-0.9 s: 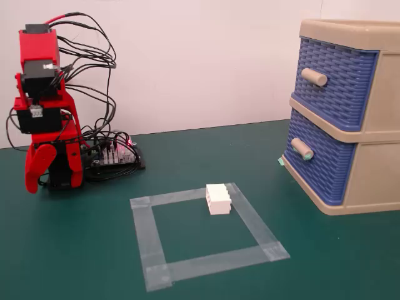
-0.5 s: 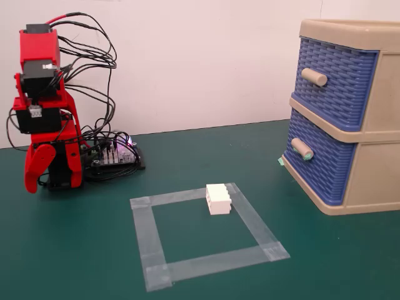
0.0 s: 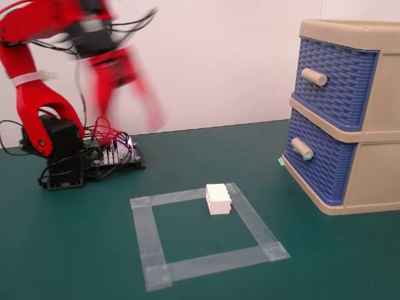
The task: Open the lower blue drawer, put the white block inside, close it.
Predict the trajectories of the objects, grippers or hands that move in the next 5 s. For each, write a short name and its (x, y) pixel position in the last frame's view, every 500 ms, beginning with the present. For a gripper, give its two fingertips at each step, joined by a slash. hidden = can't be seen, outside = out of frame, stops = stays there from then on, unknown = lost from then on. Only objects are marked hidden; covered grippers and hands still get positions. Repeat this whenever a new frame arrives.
blue drawer with green-tipped handle: (348, 154) (348, 154) (348, 154) (348, 154) (348, 154) (328, 154) (311, 156) (302, 157) stops
red robot gripper: (104, 141)/(157, 127) (243, 154)/(260, 119) (285, 151)/(290, 115) (301, 159)/(304, 130) (308, 164)/(311, 142) (283, 164)/(288, 146) (261, 166)/(267, 149) (249, 167)/(257, 148) (206, 156)/(233, 140) (185, 170)/(225, 165) (190, 194)/(230, 193)

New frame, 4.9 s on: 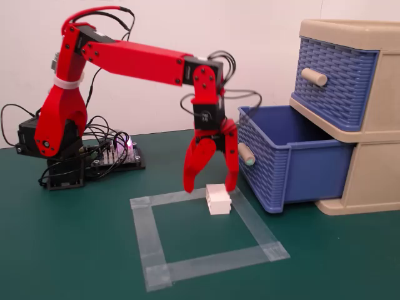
white block: (218, 199) (216, 199) (202, 182) (251, 134) (280, 106) hidden hidden hidden hidden hidden hidden
blue drawer with green-tipped handle: (301, 157) (301, 157) (301, 157) (301, 157) (301, 157) (301, 157) (306, 156) (320, 155) (331, 154) (343, 154) (348, 154)
red robot gripper: (189, 191)/(229, 191) (196, 206)/(234, 204) (187, 186)/(217, 184) (238, 142)/(264, 131) (243, 98)/(271, 80) (195, 95)/(231, 82) (203, 141)/(239, 137) (200, 159)/(238, 151) (118, 165)/(164, 159) (36, 171)/(91, 167) (10, 178)/(64, 174)

